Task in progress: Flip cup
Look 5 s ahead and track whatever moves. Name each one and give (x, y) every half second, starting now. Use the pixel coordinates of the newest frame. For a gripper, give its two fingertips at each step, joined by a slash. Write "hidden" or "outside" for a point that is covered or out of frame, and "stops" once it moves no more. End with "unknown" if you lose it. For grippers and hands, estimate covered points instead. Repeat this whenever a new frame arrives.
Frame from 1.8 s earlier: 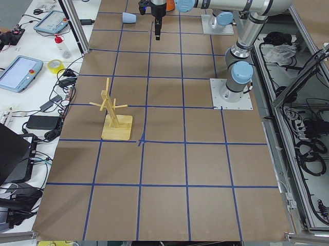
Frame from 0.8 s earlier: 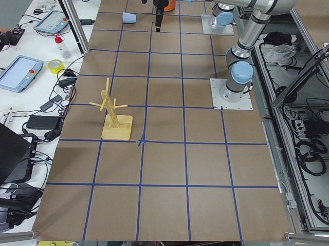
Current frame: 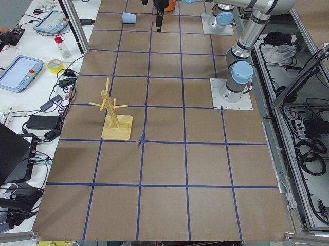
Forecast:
light blue cup: (129, 18) (129, 18) (129, 18) (129, 18) (129, 18) (129, 18) (129, 18) (128, 17) (128, 20) (129, 31) (131, 42)
robot's right gripper: outside outside (143, 1)/outside (133, 13)/(134, 6) (128, 19)/(129, 12) (128, 20)/(129, 13) (128, 22)/(129, 15) (129, 24)/(129, 17) (127, 22)/(127, 16) (126, 30)/(122, 24) (132, 44)/(123, 40)

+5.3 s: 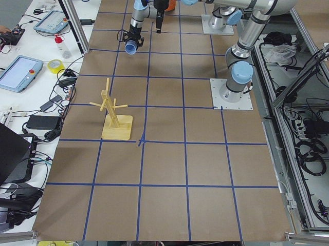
light blue cup: (131, 47) (137, 53) (141, 58) (142, 58) (142, 59) (142, 59) (142, 59) (144, 59) hidden hidden hidden
robot's left gripper: (158, 34)/(160, 24) (158, 34)/(160, 24) (158, 34)/(160, 24) (158, 34)/(160, 24) (158, 34)/(160, 24) (158, 34)/(160, 24) (155, 37)/(157, 25) (146, 48)/(147, 35) (144, 58)/(145, 45) (143, 64)/(144, 51) (143, 57)/(143, 47)
robot's right gripper: (137, 51)/(127, 48) (142, 58)/(132, 56) (147, 60)/(137, 59) (147, 60)/(137, 60) (148, 61)/(137, 60) (147, 59)/(135, 58) (144, 50)/(132, 47) (141, 37)/(132, 30) (142, 17)/(139, 10) (152, 1)/outside outside

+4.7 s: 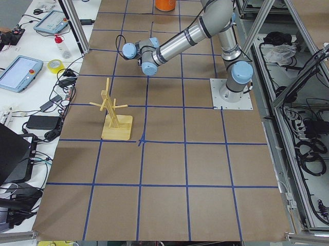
light blue cup: hidden hidden hidden (135, 48) (126, 58) (120, 67) (121, 74) (121, 81) stops
robot's left gripper: (144, 62)/(144, 50) (143, 55)/(143, 48) (141, 48)/(141, 47) (134, 45)/(134, 44) (125, 51)/(125, 50) (121, 64)/(122, 63) (123, 73)/(123, 72) (124, 77)/(124, 76) (122, 77)/(124, 73) (121, 64)/(127, 56) (139, 46)/(142, 36)

